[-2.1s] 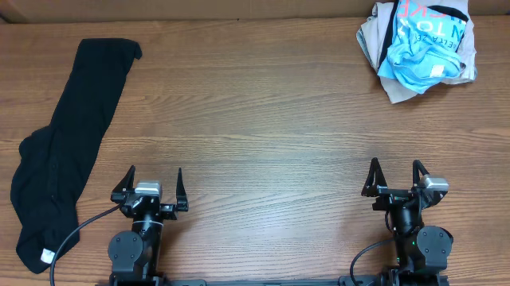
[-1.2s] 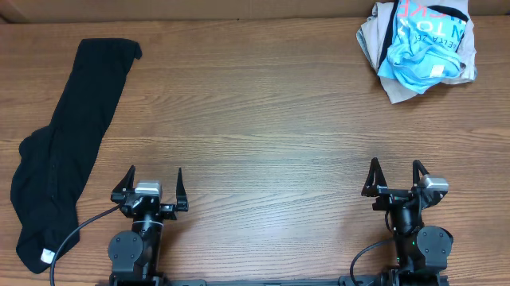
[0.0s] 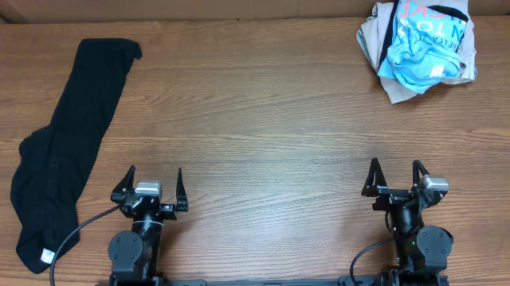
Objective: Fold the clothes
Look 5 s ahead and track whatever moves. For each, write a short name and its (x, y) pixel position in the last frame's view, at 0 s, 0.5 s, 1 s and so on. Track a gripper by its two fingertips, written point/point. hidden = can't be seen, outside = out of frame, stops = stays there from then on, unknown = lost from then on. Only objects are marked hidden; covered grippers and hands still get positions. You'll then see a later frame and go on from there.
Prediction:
robot's left gripper: (134, 166)/(178, 169) (134, 166)/(178, 169) (133, 167)/(177, 168) (133, 167)/(177, 169) (117, 157)/(168, 162) (134, 132)/(181, 141) (113, 144)/(154, 137) (89, 135)/(126, 126) (66, 146)/(99, 137) (61, 137)/(92, 131) (81, 142)/(106, 138)
robot's right gripper: (375, 159)/(414, 161) (375, 159)/(414, 162) (377, 158)/(417, 161) (378, 155)/(419, 155) (377, 135)/(421, 130) (361, 107)/(399, 107) (347, 109)/(378, 114) (336, 112)/(364, 116) (327, 115)/(354, 118) (327, 113)/(353, 116) (327, 111)/(353, 113)

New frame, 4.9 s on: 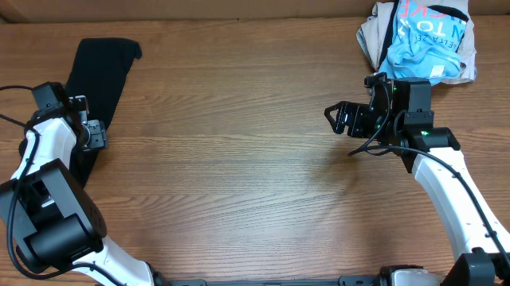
black t-shirt: (68, 151) (68, 151) (68, 151) (68, 151) (68, 151) (68, 151) (68, 151) (68, 151) (70, 151) (148, 137) (196, 133)
robot's left gripper: (76, 144)/(102, 139) (87, 151)/(112, 146) (107, 155)/(107, 155) (130, 117)/(130, 117) (179, 104)/(185, 104) (85, 101)/(120, 94) (85, 123)/(113, 118) (99, 129)/(106, 128) (111, 130)/(111, 130) (196, 122)/(197, 122) (243, 111)/(253, 114)
robot's right gripper: (327, 113)/(353, 115) (327, 111)/(353, 113) (327, 109)/(353, 111) (327, 107)/(353, 109) (327, 107)/(353, 109) (326, 107)/(352, 109) (326, 112)/(351, 114) (326, 121)/(351, 124) (327, 122)/(350, 125) (327, 117)/(350, 120) (373, 96)/(392, 104)

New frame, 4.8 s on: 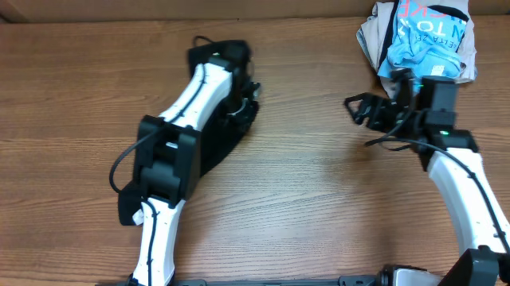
black t-shirt: (194, 132) (200, 134) (202, 135) (202, 135) (202, 135) (202, 135) (204, 129) (209, 116) (214, 102) (194, 86) (197, 65)
robot's left gripper: (246, 127)/(246, 127) (211, 76)/(250, 82) (183, 62)/(229, 63) (177, 94)/(224, 94) (167, 178)/(204, 165) (180, 192)/(197, 185) (179, 183)/(195, 177) (187, 185)/(188, 185) (181, 114)/(182, 114) (170, 39)/(170, 39) outside
robot's right gripper: (347, 102)/(369, 108) (375, 96)/(393, 105) (314, 108)/(336, 108) (315, 113)/(341, 114) (333, 107)/(361, 112) (332, 108)/(359, 113) (332, 108)/(359, 113) (332, 110)/(359, 115) (319, 110)/(342, 112) (282, 117)/(303, 113) (270, 136)/(292, 131)

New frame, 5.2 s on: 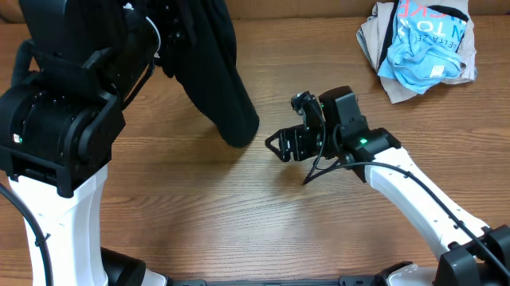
black t-shirt: (199, 56) (201, 67) (203, 108) (204, 149) (217, 148) (218, 111) (211, 107) stops
robot's left gripper: outside outside (150, 25)/(150, 25) (135, 99)/(135, 99) (150, 122)/(150, 122) (136, 90)/(173, 84) (157, 112)/(198, 110) (190, 151)/(220, 155) (195, 158)/(218, 158) (202, 152)/(216, 151) (208, 145)/(208, 145)
robot's right gripper: (267, 144)/(290, 137) (225, 141)/(251, 125) (278, 144)/(278, 144) (319, 174)/(319, 174) (295, 141)/(295, 141) (296, 88)/(326, 89) (297, 100)/(330, 102) (302, 101)/(337, 103) stops

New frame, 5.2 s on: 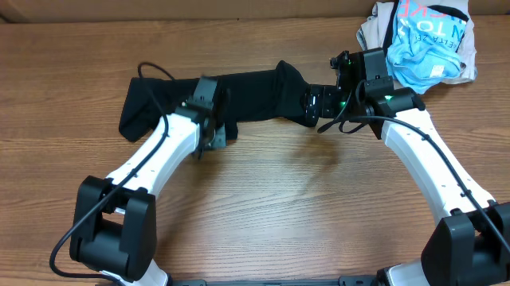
black t-shirt: (211, 104) (213, 102) (213, 102) (208, 100) (201, 106) (191, 153) (192, 156) stops
robot's left gripper: (204, 138)/(205, 138) (183, 105)/(183, 105) (178, 89)/(178, 89) (150, 78)/(151, 78) (98, 61)/(99, 61) (100, 65)/(100, 65) (135, 64)/(136, 64) stops
robot's right gripper: (302, 101)/(337, 103) (294, 105)/(326, 104) (274, 116)/(304, 110) (313, 110)/(314, 110) (361, 109)/(361, 109) (348, 131)/(358, 132) (282, 147)/(298, 144) (241, 185)/(264, 176) (240, 189)/(264, 178) (242, 172)/(265, 173) (249, 177)/(259, 178)

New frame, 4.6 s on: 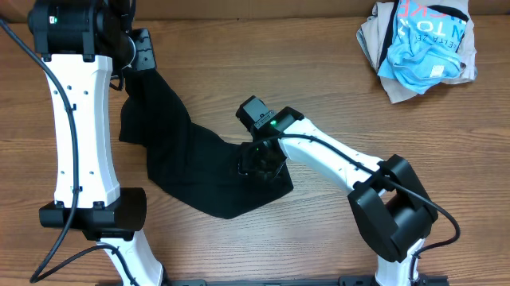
black t-shirt: (193, 157) (193, 157) (206, 134) (208, 111) (163, 91) (200, 148) (223, 129) (229, 116) (229, 120) stops
robot's left gripper: (137, 65)/(137, 65) (137, 65)/(137, 65) (130, 61)/(131, 61) (82, 21)/(83, 21) outside outside (69, 41)/(69, 41) (128, 65)/(129, 65) (146, 90)/(146, 90) (135, 123)/(173, 120) (118, 87)/(164, 80)
robot's right gripper: (243, 172)/(264, 174) (252, 177)/(255, 177) (258, 146)/(258, 146) (335, 67)/(336, 67) (416, 46)/(416, 46) (436, 86)/(436, 86) (372, 61)/(372, 61) (348, 56)/(348, 56) (350, 90)/(350, 90) (338, 95)/(362, 100) (358, 67)/(394, 79)

